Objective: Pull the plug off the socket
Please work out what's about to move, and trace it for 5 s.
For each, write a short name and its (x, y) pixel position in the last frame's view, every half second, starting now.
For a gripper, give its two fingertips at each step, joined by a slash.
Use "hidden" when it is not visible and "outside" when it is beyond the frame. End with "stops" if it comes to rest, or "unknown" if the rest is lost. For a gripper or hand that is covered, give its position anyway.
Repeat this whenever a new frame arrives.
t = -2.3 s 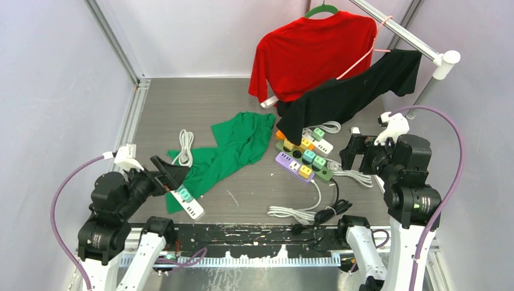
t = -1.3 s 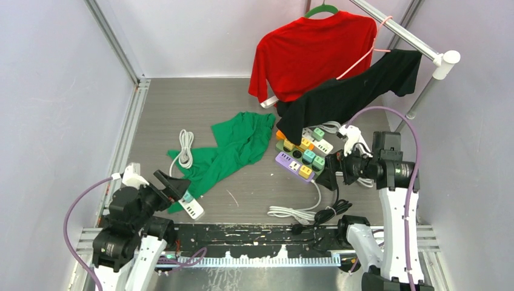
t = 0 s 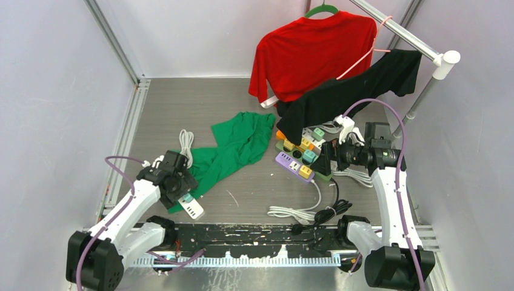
white power strip: (186, 202) (196, 197) (224, 188) (257, 180) (268, 176) stops
teal plug: (187, 197) (195, 192) (223, 184) hidden hidden (268, 169) stops
coiled white power cord: (186, 149) (188, 147) (196, 144) (211, 139) (220, 137) (220, 137) (220, 137) (220, 137) hidden (220, 137) (220, 137)
robot's left gripper: (177, 203)/(194, 188) (188, 197)/(197, 190) (212, 193)/(220, 185) (257, 178)/(264, 170) (261, 176)/(279, 166) (245, 171)/(260, 182) (249, 161)/(253, 176) (260, 153)/(260, 165) (263, 155)/(262, 167) stops
robot's right gripper: (311, 166)/(327, 157) (311, 166)/(326, 158) (310, 167)/(325, 159) (308, 169)/(323, 160) (303, 173)/(317, 162) (301, 185)/(309, 168) (304, 198)/(304, 175) (304, 201)/(304, 178) stops

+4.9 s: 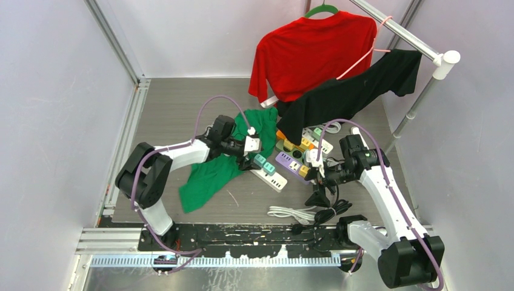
white power strip: (268, 176) (269, 176) (271, 176) (275, 187) stops
teal plug: (259, 161) (260, 162) (263, 164) (266, 179) (264, 182) stops
teal plug: (268, 168) (270, 168) (273, 167) (277, 180) (276, 182) (274, 182) stops
green cloth: (229, 156) (229, 156) (229, 157) (230, 167) (230, 170) stops
coiled white power cord: (220, 137) (221, 138) (222, 140) (227, 154) (228, 159) stops
robot's left gripper: (264, 152)/(262, 169) (262, 157)/(261, 171) (263, 164)/(262, 169) (263, 181)/(264, 187) (259, 173)/(266, 188) (252, 171)/(260, 193) (261, 172)/(264, 186) (265, 179)/(266, 185) stops
robot's right gripper: (305, 203)/(304, 180) (305, 203)/(304, 180) (305, 204)/(304, 181) (297, 200)/(294, 177) (280, 188)/(279, 168) (276, 189)/(275, 172) (276, 185)/(275, 175) stops

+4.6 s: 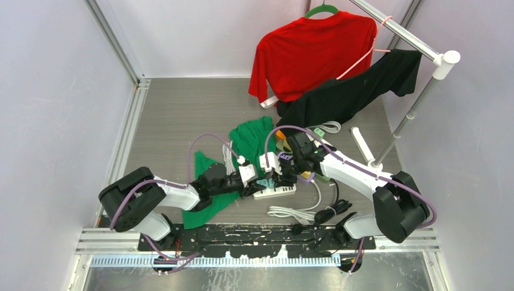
teal plug: (263, 183) (262, 183) (257, 182) (231, 159) (208, 156) (195, 151) (188, 150) stops
robot's left gripper: (264, 181)/(266, 186) (264, 179)/(266, 185) (259, 180)/(261, 185) (229, 155)/(233, 157) (203, 152)/(205, 149) (191, 151)/(192, 147) (175, 156)/(180, 139) (182, 144)/(189, 133) (233, 163)/(244, 181) (247, 175)/(253, 197) (257, 179)/(261, 199)
robot's right gripper: (274, 186)/(273, 179) (275, 185)/(273, 178) (274, 185)/(273, 178) (278, 194)/(277, 173) (282, 194)/(280, 173) (283, 195)/(280, 173) (283, 195)/(281, 173) (283, 195)/(281, 173) (284, 196)/(281, 174) (279, 192)/(278, 171) (278, 193)/(276, 178)

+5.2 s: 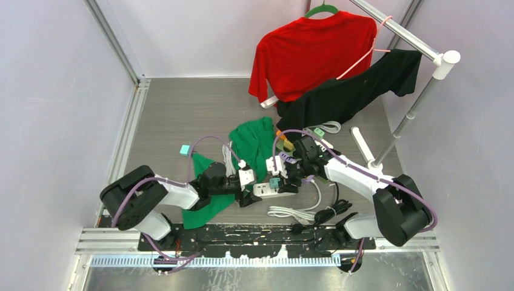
teal plug: (275, 182) (274, 183) (274, 184) (275, 184) (277, 184) (277, 182) (278, 187) (285, 188) stops
robot's left gripper: (259, 180)/(262, 198) (261, 181)/(265, 197) (266, 186)/(267, 197) (266, 184)/(268, 195) (267, 185)/(269, 196) (267, 184)/(269, 195) (264, 182)/(267, 193) (260, 176)/(265, 192) (268, 180)/(274, 189) (277, 184)/(281, 193) (282, 190)/(285, 196)
robot's right gripper: (278, 192)/(276, 179) (278, 191)/(276, 180) (276, 188)/(275, 181) (279, 185)/(278, 178) (278, 188)/(277, 181) (281, 185)/(280, 177) (281, 188)/(279, 181) (288, 191)/(285, 184) stops

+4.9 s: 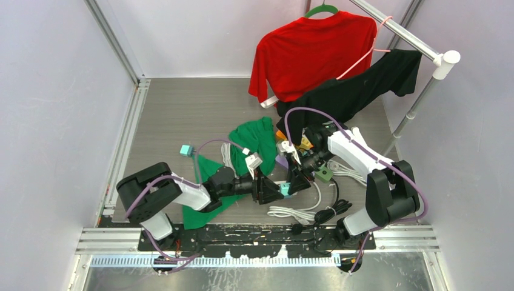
teal plug: (285, 190) (285, 190) (285, 189) (262, 175) (236, 162) (203, 157) (191, 165) (181, 164) (180, 159) stops
robot's left gripper: (281, 189)/(284, 196) (285, 192)/(287, 196) (284, 192)/(286, 196) (265, 181)/(267, 183) (235, 168)/(238, 167) (202, 163)/(206, 161) (190, 173)/(194, 170) (179, 170)/(181, 165) (181, 165)/(183, 160) (178, 164)/(182, 153) (178, 166)/(183, 153)

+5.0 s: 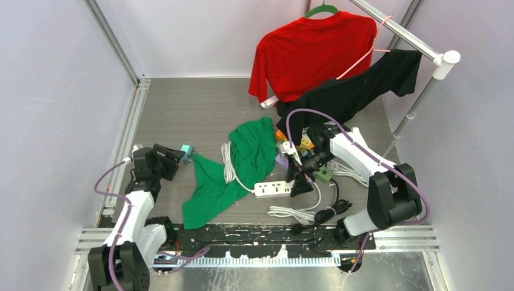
white power strip: (275, 189) (275, 189) (275, 189) (275, 189) (275, 189) (276, 187) (275, 183) (264, 167) (230, 127) (201, 88) hidden
coiled white power cord: (230, 162) (230, 162) (230, 162) (230, 162) (230, 162) (229, 162) (228, 162) (220, 161) (212, 157) (200, 136) (189, 135)
robot's left gripper: (178, 166)/(183, 153) (196, 160)/(202, 149) (238, 167)/(246, 168) (254, 179)/(261, 197) (258, 178)/(264, 198) (262, 181)/(267, 197) (261, 183)/(264, 193) (250, 171)/(257, 181) (216, 141)/(226, 143) (195, 99)/(205, 98) (166, 101)/(177, 97)

